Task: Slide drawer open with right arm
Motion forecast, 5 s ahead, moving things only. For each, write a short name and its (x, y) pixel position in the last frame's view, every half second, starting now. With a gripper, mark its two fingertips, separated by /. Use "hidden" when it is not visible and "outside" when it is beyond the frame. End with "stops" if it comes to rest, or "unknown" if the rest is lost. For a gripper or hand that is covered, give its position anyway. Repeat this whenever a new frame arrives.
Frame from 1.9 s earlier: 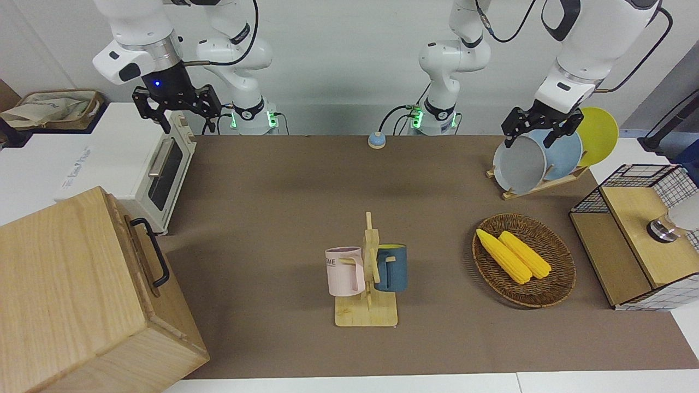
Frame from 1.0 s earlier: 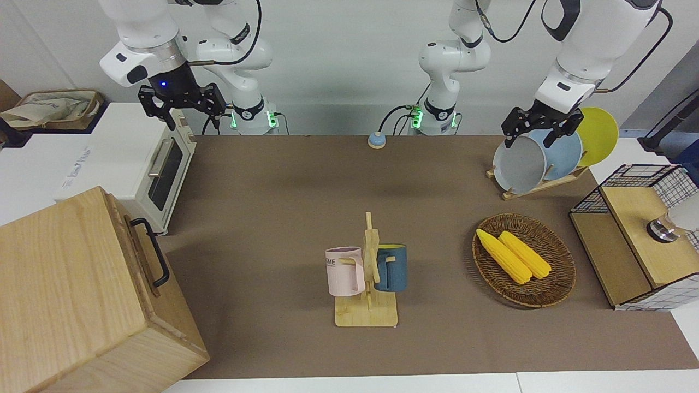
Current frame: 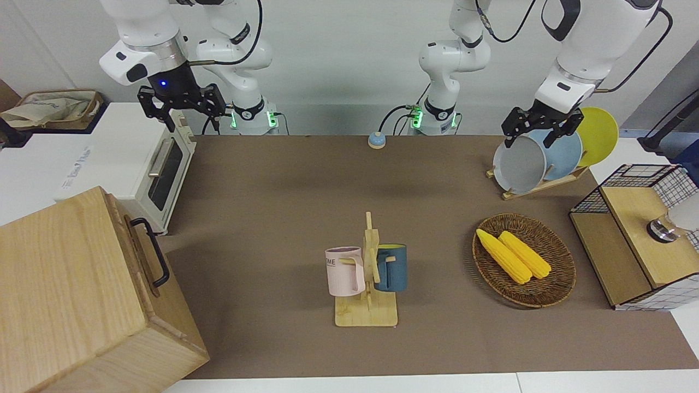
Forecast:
robot's right gripper: (174, 132)/(217, 131) (172, 133)/(216, 138) (175, 139)/(217, 151) (170, 152)/(206, 170) (176, 172)/(205, 194) (178, 191)/(201, 213) (182, 210)/(200, 231) (173, 221)/(191, 241) (165, 233)/(182, 251) (145, 244)/(163, 261) (137, 255)/(149, 264)

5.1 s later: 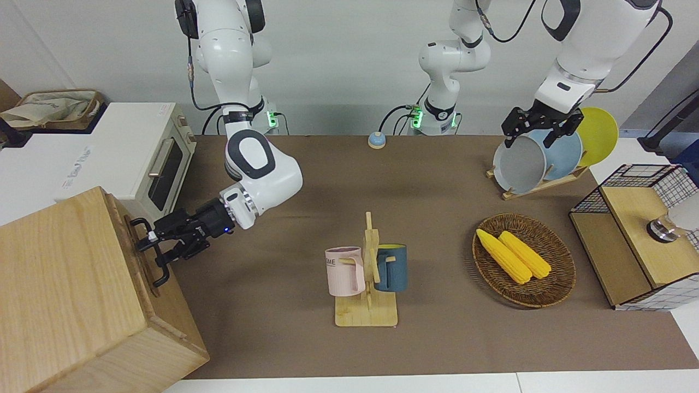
wooden drawer with black handle: (86, 287) (93, 285) (105, 282) (121, 275) (141, 265) (161, 256) (190, 243) (197, 239) stops
small green box: hidden hidden (137, 255) (149, 250) (171, 240) (192, 230) (221, 216) (229, 213) stops
robot's right gripper: (140, 258)/(147, 263) (143, 260)/(147, 263) (152, 257)/(156, 260) (180, 243)/(184, 246) (215, 227)/(218, 230) (239, 216)/(241, 220) (255, 208)/(257, 212) (265, 203)/(266, 207) (270, 199)/(273, 208) (276, 190)/(282, 209) (276, 190)/(282, 209)

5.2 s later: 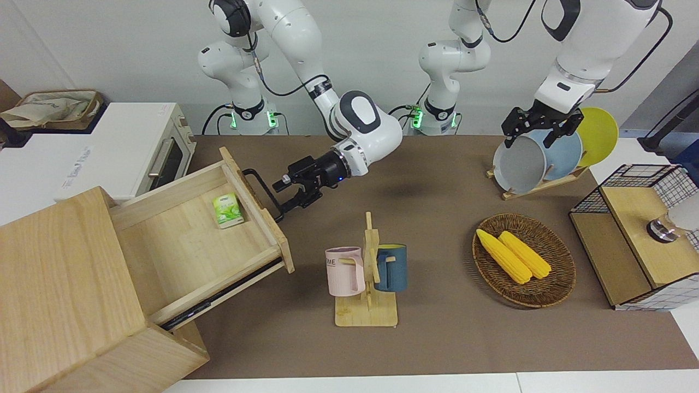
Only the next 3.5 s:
robot's right gripper: (275, 188)/(285, 207) (286, 180)/(306, 196) (283, 161)/(313, 175) (263, 142)/(300, 152) (237, 127)/(279, 132) (204, 123)/(247, 125) (174, 127)/(216, 129) (171, 135)/(211, 136)

